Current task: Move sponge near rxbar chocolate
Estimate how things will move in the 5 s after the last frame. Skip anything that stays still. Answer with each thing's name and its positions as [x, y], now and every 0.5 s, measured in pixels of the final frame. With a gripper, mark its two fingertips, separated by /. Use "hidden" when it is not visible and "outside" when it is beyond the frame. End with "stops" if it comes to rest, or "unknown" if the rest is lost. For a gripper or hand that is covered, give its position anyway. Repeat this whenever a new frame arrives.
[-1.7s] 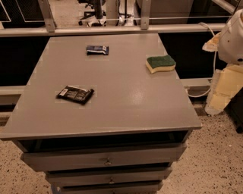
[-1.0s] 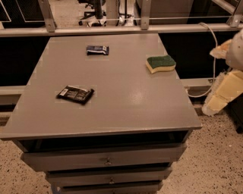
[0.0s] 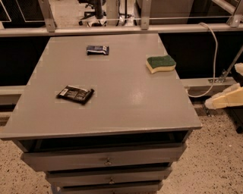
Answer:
robot gripper: [206, 105]/[235, 67] [201, 101]/[230, 64] [195, 97]/[224, 61] [189, 91]/[216, 56] [181, 83]/[203, 50] [177, 79]/[200, 48] [174, 74]/[197, 47] [168, 74]/[191, 49] [163, 76]/[185, 51] [160, 73]/[174, 56] [158, 70]/[167, 57]

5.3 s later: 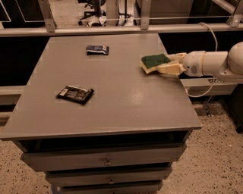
green and yellow sponge: [155, 63] [146, 63] [134, 69] [125, 75] [117, 78] [110, 80] [105, 82] [106, 84] [107, 86] stops
robot gripper: [157, 69]/[165, 57] [147, 69]/[156, 56] [137, 74]/[145, 61] [128, 80]/[136, 66] [121, 83]/[128, 68] [114, 85]/[121, 70] [108, 87]/[115, 71] [107, 92]/[117, 69] [105, 96]/[119, 67] [105, 101]/[123, 63] [118, 93]/[143, 55]

